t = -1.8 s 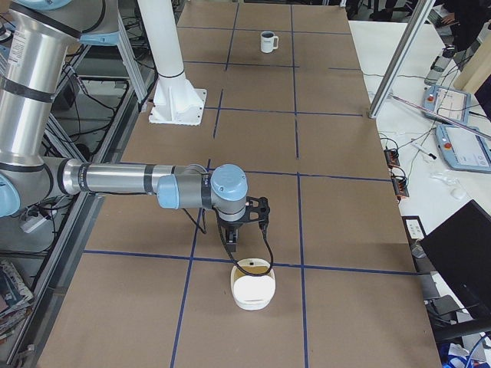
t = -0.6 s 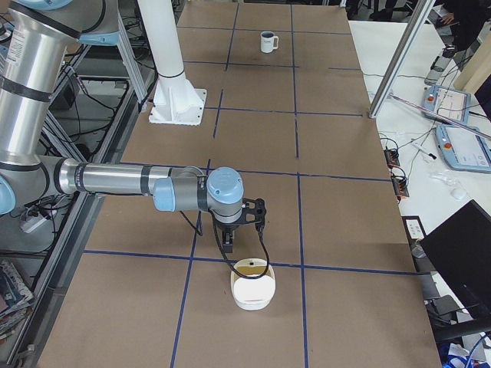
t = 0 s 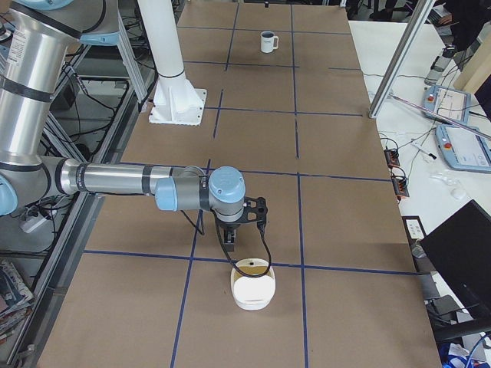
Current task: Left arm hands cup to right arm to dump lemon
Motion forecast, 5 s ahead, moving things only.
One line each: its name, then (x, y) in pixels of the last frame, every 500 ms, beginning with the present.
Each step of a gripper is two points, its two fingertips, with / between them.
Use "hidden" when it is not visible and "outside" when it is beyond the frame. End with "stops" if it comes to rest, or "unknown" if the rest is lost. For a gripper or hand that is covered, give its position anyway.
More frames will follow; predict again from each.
white mug: (269, 42) (269, 42) (269, 42) (269, 42) (270, 45) (272, 51) (275, 58) (279, 64) (284, 71) (277, 77) (270, 82)
robot's left gripper: (266, 6)/(264, 12) (268, 17)/(268, 22) (267, 28)/(266, 33) (264, 34)/(263, 40) (265, 40)/(265, 41) (273, 40)/(273, 40) (272, 51)/(272, 51) (274, 62)/(274, 63) (278, 67)/(278, 67) (270, 73)/(271, 73) (262, 77)/(263, 78)
robot's right gripper: (231, 219)/(231, 245) (233, 215)/(234, 241) (233, 211)/(235, 237) (233, 210)/(234, 236) (234, 208)/(236, 234) (255, 187)/(260, 211) (279, 152)/(287, 171) (274, 121)/(285, 135) (261, 93)/(271, 104) (256, 84)/(264, 94) (257, 81)/(266, 91)

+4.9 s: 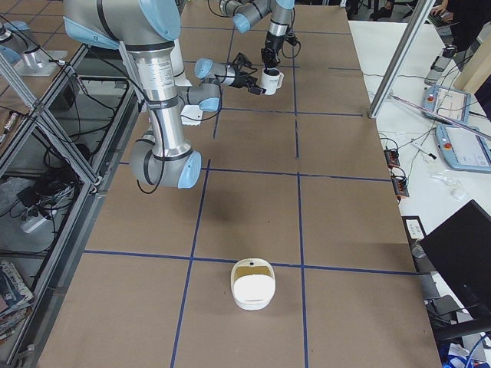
white mug: (271, 81) (268, 83) (265, 84) (265, 90) (267, 97) (268, 104) (269, 119) (268, 144) (267, 173) (265, 201) (260, 217)
robot's left gripper: (264, 76)/(264, 77) (259, 79)/(259, 80) (258, 79)/(258, 80) (255, 78)/(256, 79) (261, 66)/(268, 71) (266, 53)/(275, 57) (265, 54)/(274, 58) (263, 56)/(273, 61) stops
robot's right gripper: (257, 82)/(265, 92) (258, 81)/(266, 91) (258, 82)/(266, 92) (259, 85)/(266, 93) (258, 85)/(265, 94) (264, 100)/(269, 110) (269, 118)/(273, 131) (265, 144)/(269, 161) (268, 177)/(273, 198) (267, 189)/(267, 212) (267, 205)/(261, 227)

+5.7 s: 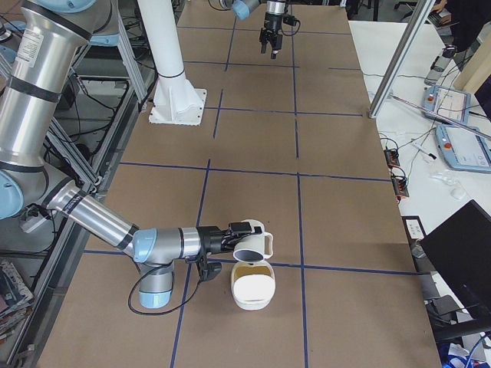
white mug: (252, 241) (255, 241) (258, 240) (261, 239) (274, 225) (293, 194) (313, 158) (321, 129) (306, 111) (291, 93) (287, 89)
robot's left gripper: (262, 57)/(272, 62) (262, 57)/(271, 62) (265, 55)/(274, 59) (266, 54)/(275, 58) (266, 53)/(276, 57) (267, 53)/(277, 56) (269, 51)/(278, 55) (271, 51)/(281, 55) (276, 56)/(286, 60) (283, 63)/(293, 69) (281, 69)/(290, 75)
robot's right gripper: (263, 230)/(252, 242) (270, 234)/(259, 235) (276, 236)/(264, 229) (271, 240)/(260, 228) (283, 224)/(271, 215) (316, 195)/(301, 194) (333, 154)/(322, 166) (322, 112)/(319, 131) (302, 96)/(305, 110) (289, 90)/(293, 101) (284, 89)/(288, 98)

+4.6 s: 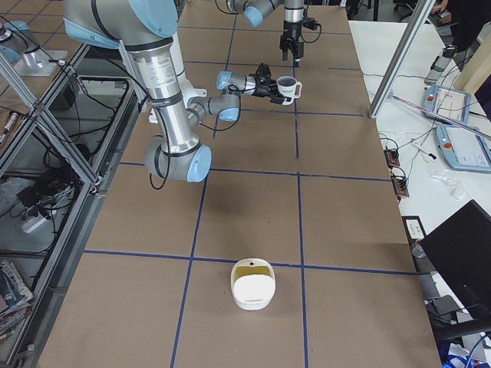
white mug: (288, 90) (286, 89) (285, 88) (284, 87) (284, 87) (284, 85) (283, 77) (281, 66) (279, 56) (275, 46) (271, 42)
robot's left gripper: (284, 64)/(294, 70) (279, 70)/(288, 76) (278, 73)/(284, 79) (278, 75)/(283, 81) (278, 78)/(281, 82) (278, 79)/(278, 80) (278, 75)/(279, 75) (281, 60)/(281, 61) (274, 51)/(274, 52) (273, 41)/(273, 42) (272, 34)/(272, 34)
robot's right gripper: (287, 90)/(291, 100) (283, 89)/(288, 98) (283, 89)/(288, 97) (283, 88)/(287, 96) (282, 88)/(287, 96) (281, 88)/(286, 97) (277, 94)/(283, 104) (276, 97)/(281, 106) (274, 98)/(280, 108) (278, 111)/(286, 122) (282, 117)/(290, 129)

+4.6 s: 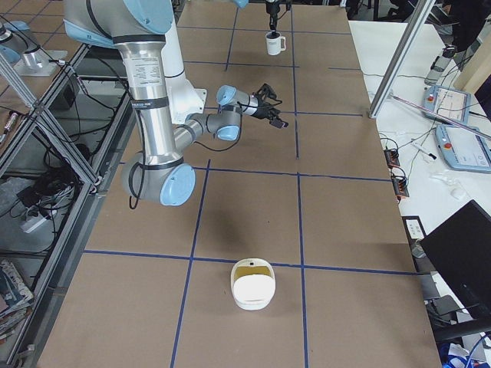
white mug: (275, 44) (271, 42) (267, 39) (264, 38) stops
robot's left gripper: (272, 39)/(272, 39) (272, 34)/(272, 34) (265, 34)/(265, 35) (261, 33)/(261, 34) (266, 26)/(265, 30) (272, 8)/(271, 14) outside/(268, 1) outside/(266, 0) outside/(265, 0) stops
robot's right gripper: (280, 114)/(287, 125) (282, 119)/(290, 131) (281, 126)/(288, 143) (279, 138)/(284, 157) (274, 147)/(277, 168) (261, 162)/(259, 186) (251, 187)/(252, 211) (239, 207)/(242, 233) (231, 218)/(232, 245) (228, 222)/(226, 249) (227, 221)/(226, 248)

